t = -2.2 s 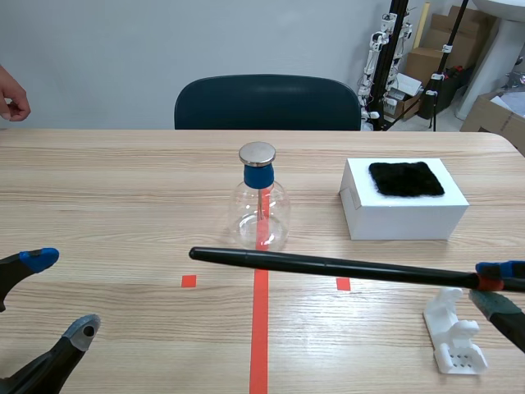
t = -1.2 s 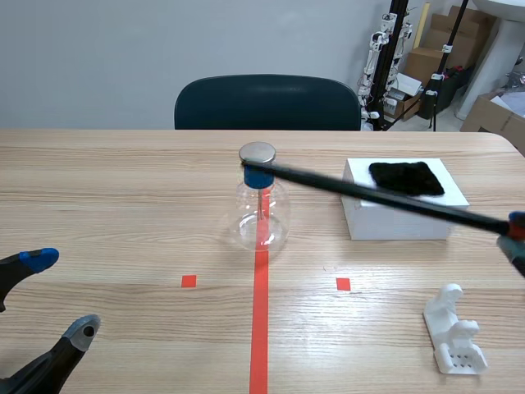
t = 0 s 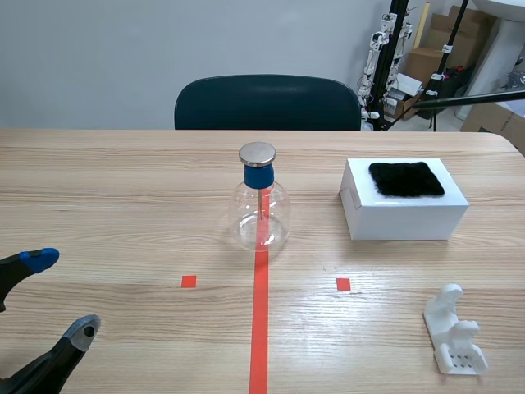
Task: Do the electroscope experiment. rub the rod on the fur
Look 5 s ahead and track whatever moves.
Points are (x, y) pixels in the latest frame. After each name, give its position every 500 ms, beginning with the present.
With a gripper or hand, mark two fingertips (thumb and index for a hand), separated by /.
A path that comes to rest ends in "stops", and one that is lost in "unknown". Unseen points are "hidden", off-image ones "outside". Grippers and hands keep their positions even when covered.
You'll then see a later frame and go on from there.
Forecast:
black rod with red band: (514, 95) (499, 122) (483, 149) (491, 152) (480, 159) (475, 164) (479, 168) (491, 165) (499, 163) (506, 166) (483, 170)
hand on the left: outside outside outside outside (142, 94)/(134, 100) (175, 101)/(167, 108) outside (347, 78)/(339, 82) (411, 87)/(404, 90) (417, 69)/(410, 71) (364, 48)/(362, 49)
hand on the right: outside outside (126, 82)/(130, 88) (195, 70)/(201, 73) (256, 38)/(261, 41) outside (387, 35)/(391, 35) (469, 45)/(475, 47) outside outside (508, 107)/(514, 115)

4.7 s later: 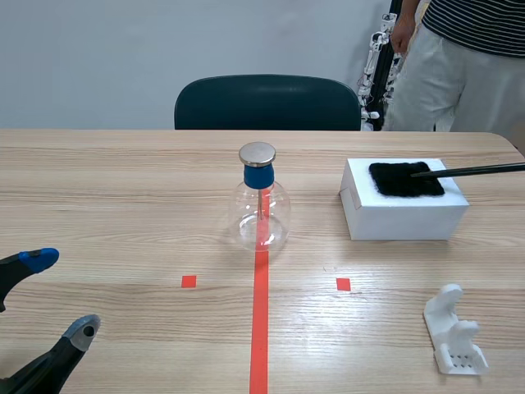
black rod with red band: (508, 167) (486, 170) (492, 170) (502, 170) (495, 171) (495, 163) (506, 124) (443, 128) (389, 217) (361, 270) (353, 269)
hand on the left: (404, 52)/(399, 53) (332, 47)/(330, 49) (253, 46)/(250, 49) (166, 53)/(162, 57) (78, 76)/(73, 81) outside outside outside outside outside outside
hand on the right: outside (468, 102)/(475, 110) (368, 92)/(377, 98) (281, 80)/(291, 85) (237, 73)/(244, 77) (175, 75)/(180, 80) (118, 85)/(124, 90) (65, 99)/(72, 102) (22, 105)/(29, 109) outside outside
robot's right gripper: outside outside outside outside outside outside outside outside (515, 254)/(523, 242) (499, 278)/(505, 266) (493, 272)/(500, 260)

